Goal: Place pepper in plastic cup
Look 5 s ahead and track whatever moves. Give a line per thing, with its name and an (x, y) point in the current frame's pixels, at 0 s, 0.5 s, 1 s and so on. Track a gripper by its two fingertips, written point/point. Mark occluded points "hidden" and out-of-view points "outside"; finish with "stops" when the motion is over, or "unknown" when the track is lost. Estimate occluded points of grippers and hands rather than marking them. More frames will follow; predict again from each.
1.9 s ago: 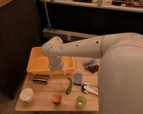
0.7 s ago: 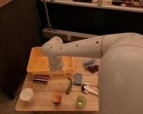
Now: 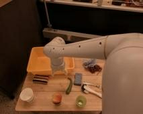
robot's right gripper: (53, 74)/(66, 73) (59, 72)/(73, 71) (63, 74)/(76, 74) (63, 78)/(76, 79) (63, 78)/(75, 78) (63, 77)/(72, 77) (64, 78)/(73, 77) (66, 78)/(75, 77) (66, 78)/(75, 78) (66, 79)/(75, 78) (65, 77)/(75, 77)

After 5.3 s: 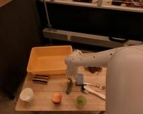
green pepper: (70, 86) (69, 86) (67, 87) (69, 84) (72, 81) (76, 80) (79, 81) (85, 83) (87, 85) (87, 87) (85, 88)
robot's right gripper: (65, 77)/(75, 77) (64, 79)/(73, 79) (67, 80)/(70, 80) (70, 78)/(70, 78) (75, 72)/(76, 72) (77, 70)/(78, 70) (80, 70)/(81, 70) (88, 73)/(89, 73) (90, 74)/(90, 74) (89, 78)/(89, 78) (86, 80)/(86, 80)

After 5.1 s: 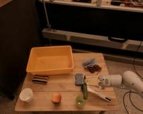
green pepper: (85, 88) (85, 89) (84, 90) (84, 91) (83, 92) (82, 93) (82, 94) (81, 95) (82, 93) (83, 91) (85, 92)
robot's right gripper: (86, 80)/(86, 79) (85, 80)/(85, 79) (81, 83)/(81, 82) (81, 83)/(81, 83) (81, 83)/(80, 83) (80, 84)/(79, 84) (80, 86)/(79, 86) (79, 86)/(79, 85) (78, 87)/(78, 86) (81, 82)/(80, 82) (83, 84)/(82, 83)

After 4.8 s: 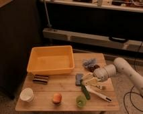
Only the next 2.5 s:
green pepper: (85, 90) (84, 95) (83, 100) (81, 99) (79, 93) (82, 91)
robot's right gripper: (82, 81)/(82, 81) (84, 89)/(84, 88) (84, 90)/(84, 89) (79, 92)/(79, 91) (78, 84)/(78, 83) (81, 82)/(81, 81)

